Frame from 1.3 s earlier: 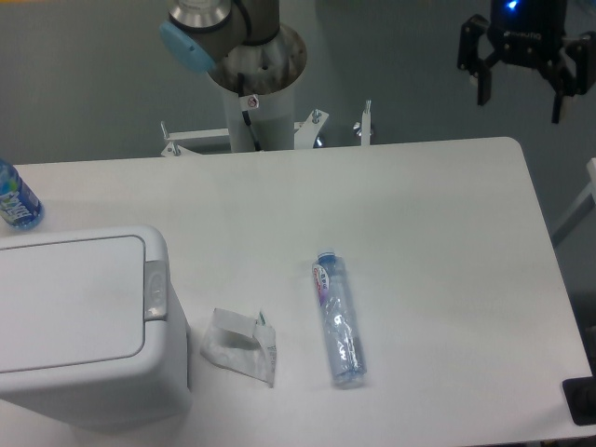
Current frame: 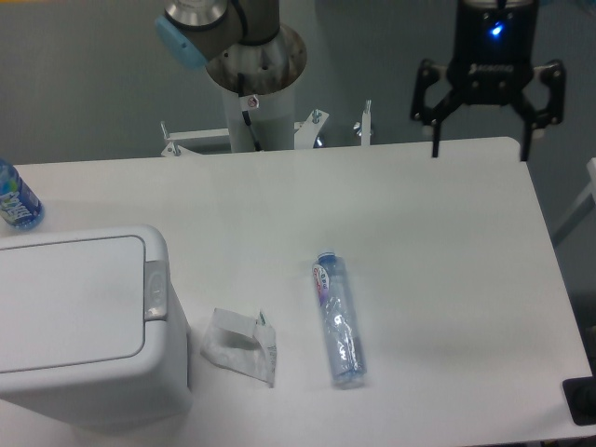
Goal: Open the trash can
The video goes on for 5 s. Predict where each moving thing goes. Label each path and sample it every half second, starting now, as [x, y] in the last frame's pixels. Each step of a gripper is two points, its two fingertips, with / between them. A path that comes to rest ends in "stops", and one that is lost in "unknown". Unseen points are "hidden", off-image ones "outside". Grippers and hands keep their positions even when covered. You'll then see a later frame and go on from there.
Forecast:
gripper: [526, 156]/[444, 153] [415, 210]/[337, 204] [312, 270]/[235, 263] [257, 292]/[183, 284] [248, 293]/[174, 284] [240, 295]/[166, 286] [233, 302]/[160, 293] [233, 304]/[160, 295] stops

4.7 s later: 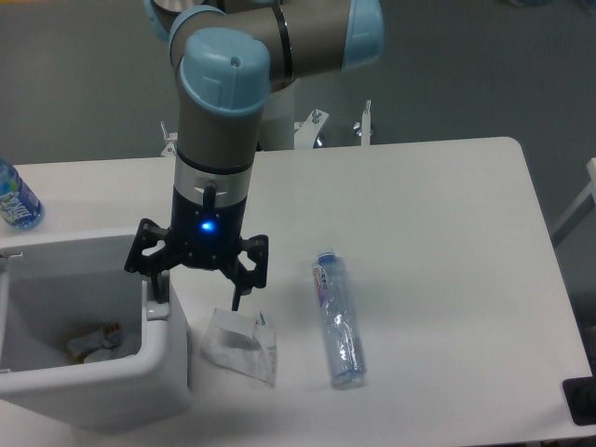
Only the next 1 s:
gripper: [231, 306]/[159, 298] [231, 306]/[158, 297] [300, 281]/[219, 270]

